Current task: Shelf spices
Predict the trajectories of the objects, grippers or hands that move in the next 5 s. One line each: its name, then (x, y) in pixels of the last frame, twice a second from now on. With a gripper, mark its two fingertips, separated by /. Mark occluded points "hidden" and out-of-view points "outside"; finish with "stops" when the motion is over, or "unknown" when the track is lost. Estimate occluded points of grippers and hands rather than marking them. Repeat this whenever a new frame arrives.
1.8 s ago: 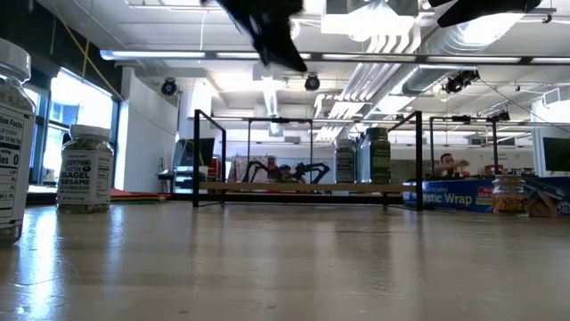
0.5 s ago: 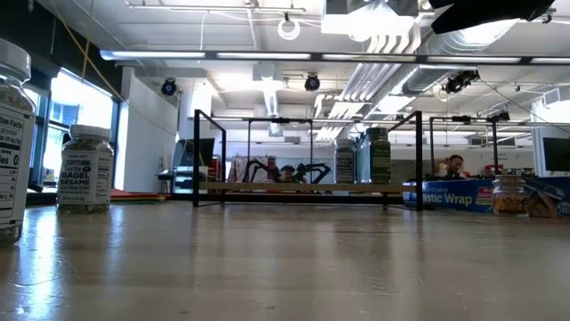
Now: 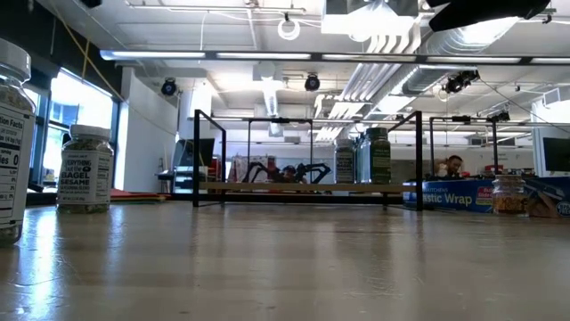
white-lidded bagel seasoning jar: (7, 143) (7, 143) (8, 137) (9, 132) (11, 127) (220, 113) (313, 118) (327, 136) (329, 146) (323, 151) (318, 155)
robot's left gripper: (95, 3)/outside (28, 39)/outside (34, 83)/outside (48, 85)/outside (55, 67)/outside (285, 77)/(278, 71) (313, 95)/(312, 93) (326, 118)/(325, 120) (329, 114)/(332, 116) (324, 131)/(326, 134) (332, 124)/(334, 127)
robot's right gripper: (426, 6)/(429, 29) (426, 5)/(429, 28) (426, 5)/(429, 28) (427, 6)/(429, 28) outside/(438, 26) outside outside outside outside outside outside

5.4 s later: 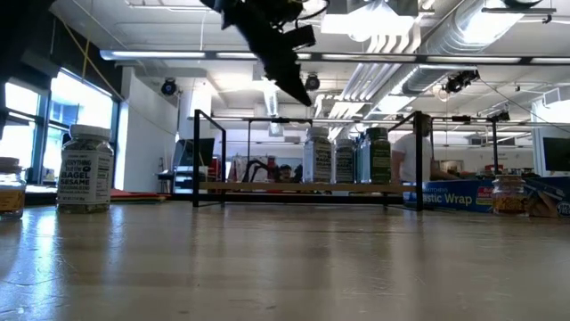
white-lidded bagel seasoning jar: (318, 155) (323, 155) (328, 156) (334, 156) (338, 157) (342, 157) stops
robot's left gripper: (309, 106)/(310, 107) (291, 154)/(292, 155) (308, 146)/(308, 146) (321, 153)/(322, 153) (318, 168)/(318, 168) (330, 166)/(331, 166) (314, 131)/(314, 131) (222, 33)/(222, 33) (189, 64)/(189, 64) (187, 76)/(187, 76) (189, 72)/(189, 72)
robot's right gripper: outside outside outside outside outside outside (362, 14)/(377, 40) (344, 87)/(352, 93) (336, 129)/(338, 129) (347, 157)/(348, 155) (346, 155)/(347, 152)

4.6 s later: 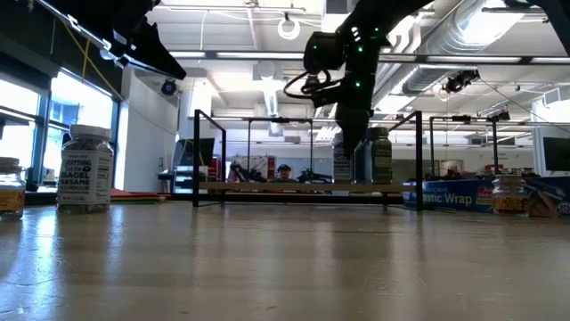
white-lidded bagel seasoning jar: (85, 169) (85, 169) (85, 169) (85, 169) (85, 169) (85, 169) (85, 169) (85, 169) (85, 169) (85, 169) (102, 169)
robot's left gripper: (187, 76)/(187, 76) (190, 72)/(190, 72) (192, 68)/(192, 68) (193, 68)/(193, 68) (193, 67)/(193, 67) (193, 67)/(193, 67) (196, 63)/(196, 63) (166, 35)/(161, 30) (62, 118)/(38, 102) (44, 160)/(32, 161) (88, 147)/(79, 148)
robot's right gripper: (348, 157)/(348, 154) (345, 154)/(345, 151) (333, 155)/(335, 153) (332, 154)/(333, 151) (341, 155)/(341, 152) (344, 150)/(343, 146) (325, 116)/(325, 114) (285, 114)/(285, 117) (222, 99)/(224, 104) (127, 105)/(142, 112) (77, 126)/(99, 134)

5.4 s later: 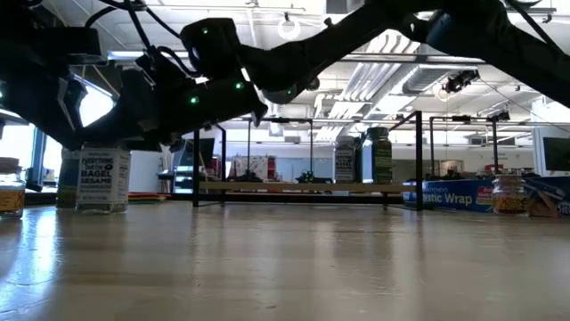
white-lidded bagel seasoning jar: (103, 169) (259, 142) (303, 149) (339, 155) stops
robot's left gripper: (90, 146)/(82, 146) (108, 127)/(103, 122) (149, 89)/(147, 84) (150, 92)/(149, 87) (154, 91)/(154, 85) (164, 88)/(163, 81) (164, 88)/(163, 81) (174, 80)/(173, 73) (181, 79)/(181, 71) (289, 96)/(289, 95) (314, 156)/(314, 156)
robot's right gripper: (85, 133)/(99, 140) (239, 116)/(242, 118) (317, 137)/(319, 140) (320, 133)/(324, 134) (329, 114)/(333, 116) (338, 129)/(338, 129) (340, 125)/(340, 125) (332, 126)/(332, 126) (341, 121)/(341, 121) (346, 80)/(346, 80) (385, 64)/(385, 64)

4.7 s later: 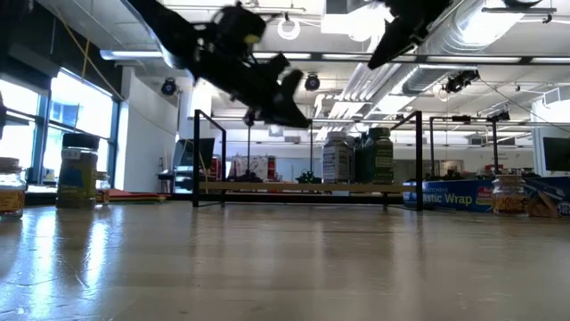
robot's left gripper: (308, 127)/(309, 126) (321, 164)/(321, 164) (335, 155)/(335, 155) (313, 118)/(313, 118) (244, 72)/(244, 72) (238, 78)/(238, 78) (238, 78)/(238, 78) (239, 78)/(239, 78) (242, 72)/(242, 72) (246, 58)/(246, 58) (269, 98)/(269, 98)
robot's right gripper: (369, 69)/(369, 69) (387, 63)/(387, 64) (387, 64)/(387, 64) (355, 112)/(355, 112) (342, 162)/(343, 162) (345, 159)/(345, 159) (348, 158)/(348, 157) (347, 156)/(347, 156) (342, 110)/(342, 110) (538, 48)/(532, 55) outside

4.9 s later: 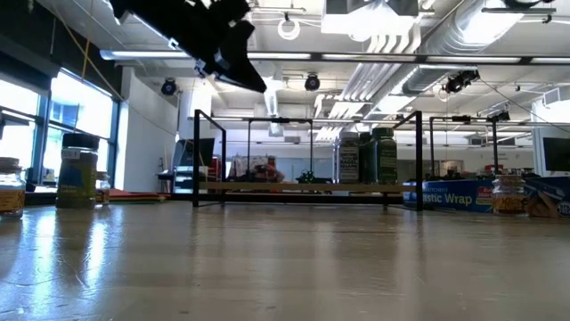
white-lidded bagel seasoning jar: hidden hidden hidden hidden hidden hidden hidden (355, 174) (356, 174) (355, 164) (351, 150)
robot's left gripper: (267, 89)/(267, 89) (270, 109)/(270, 109) (274, 106)/(274, 106) (273, 114)/(273, 114) (273, 113)/(273, 113) (278, 109)/(278, 109) (282, 108)/(282, 108) (278, 114)/(278, 114) stops
robot's right gripper: outside outside outside outside outside (426, 132)/(420, 137) (374, 151)/(352, 150) (363, 134)/(343, 134) (356, 152)/(348, 153) (349, 127)/(346, 128) (347, 130)/(346, 130)

